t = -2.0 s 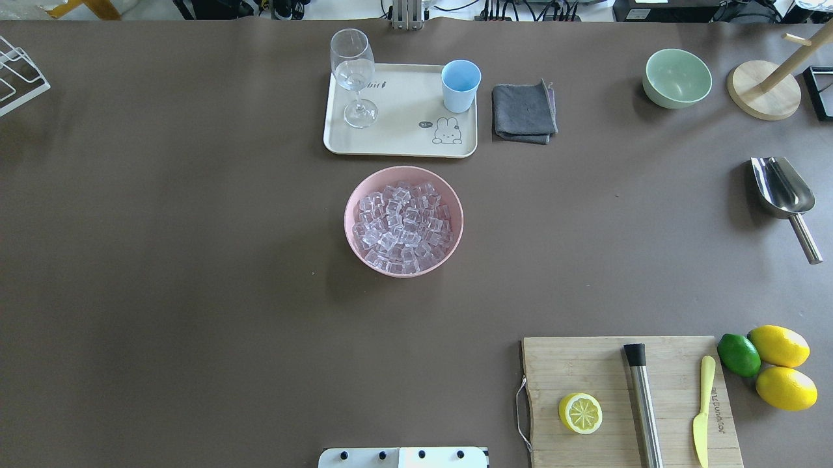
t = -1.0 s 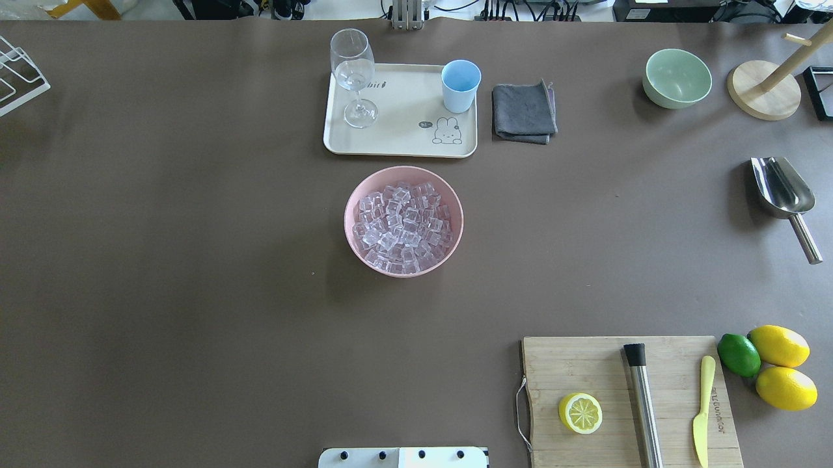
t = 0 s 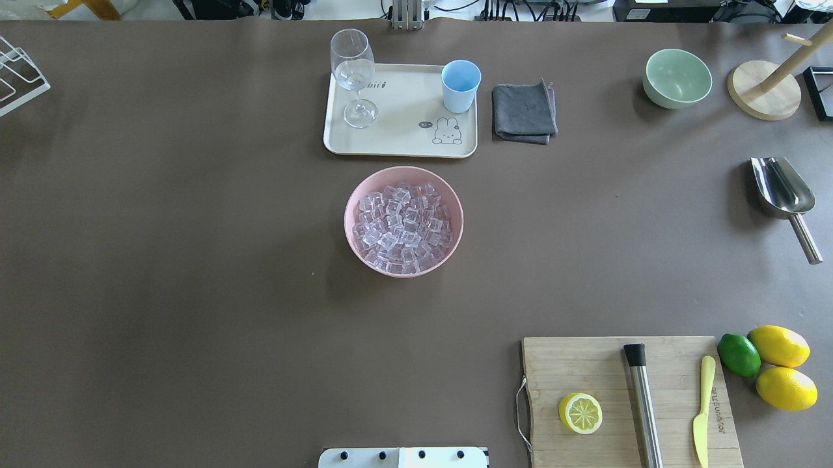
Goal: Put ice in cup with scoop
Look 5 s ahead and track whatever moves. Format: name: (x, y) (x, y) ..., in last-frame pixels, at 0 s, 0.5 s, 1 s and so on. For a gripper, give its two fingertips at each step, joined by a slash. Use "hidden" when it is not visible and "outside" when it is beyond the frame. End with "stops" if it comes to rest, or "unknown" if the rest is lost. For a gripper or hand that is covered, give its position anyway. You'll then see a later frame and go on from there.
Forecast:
metal scoop: (786, 202) (786, 202) (786, 202) (786, 202) (787, 202) (766, 197) (711, 187) (646, 174) (582, 161) (552, 189) (530, 205)
robot's left gripper: outside outside outside (42, 143)/(50, 183) (112, 140)/(115, 182) (189, 157)/(184, 200) (249, 185)/(238, 232) (293, 208)/(285, 255) (322, 212)/(320, 261) (343, 233)/(345, 280) (347, 221)/(352, 267)
robot's right gripper: outside (824, 213)/outside (792, 230)/outside (782, 242)/(820, 244) (789, 248)/(799, 248) (770, 243)/(779, 242) (737, 212)/(747, 208) (700, 201)/(709, 194) (644, 193)/(651, 183) (603, 228)/(609, 216) (589, 228)/(594, 216)

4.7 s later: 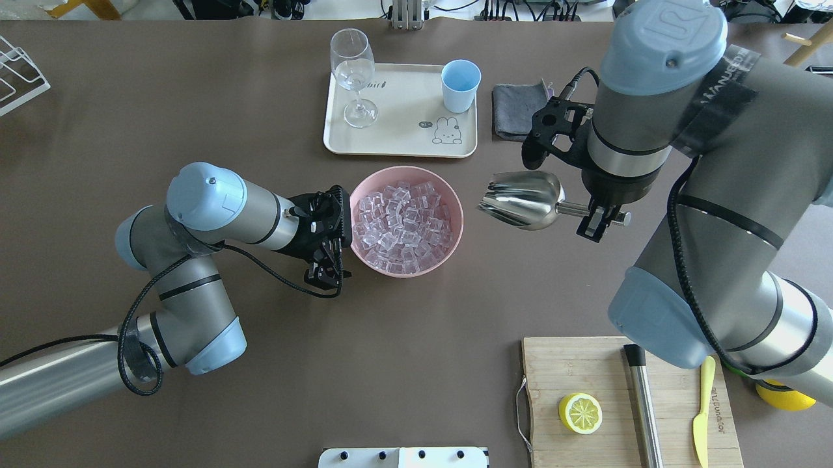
metal scoop: (541, 203) (522, 207) (502, 212) (484, 216) hidden hidden hidden (435, 211) (444, 179) (486, 132) (513, 103)
clear ice cube: hidden hidden hidden hidden hidden hidden hidden (368, 178) (315, 168) stops
robot's left gripper: (347, 228)/(349, 275) (346, 217)/(352, 263) (346, 216)/(353, 261) (351, 214)/(359, 259) (350, 214)/(359, 258) (350, 214)/(358, 258) (350, 213)/(358, 258) (353, 212)/(364, 256) (352, 213)/(363, 256) (346, 213)/(357, 257) (323, 204)/(334, 247)
robot's right gripper: (596, 231)/(602, 219) (585, 223)/(590, 210) (559, 210)/(561, 197) (541, 220)/(543, 207) (523, 233)/(524, 220) (504, 236)/(505, 224) (496, 237)/(498, 225) (485, 237)/(489, 226) (486, 229)/(491, 218) (528, 188)/(536, 179) (551, 137)/(560, 131)

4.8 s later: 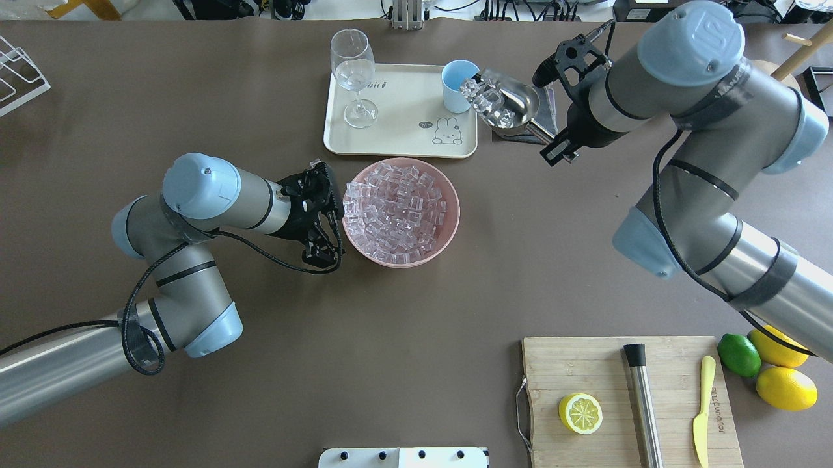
metal scoop: (513, 107) (514, 96) (515, 86) (545, 78) (592, 71) (696, 110) (813, 158) (829, 179) (832, 211) stops
robot's left gripper: (331, 208)/(341, 251) (302, 190)/(312, 232) (249, 163)/(262, 207) (117, 99)/(146, 139) outside/(5, 112) outside outside outside outside stops
robot's right gripper: (548, 153)/(557, 146) (545, 117)/(553, 111) (551, 114)/(559, 106) (555, 95)/(562, 87) (600, 103)/(609, 97) (723, 141)/(735, 137) (827, 204)/outside outside outside outside outside

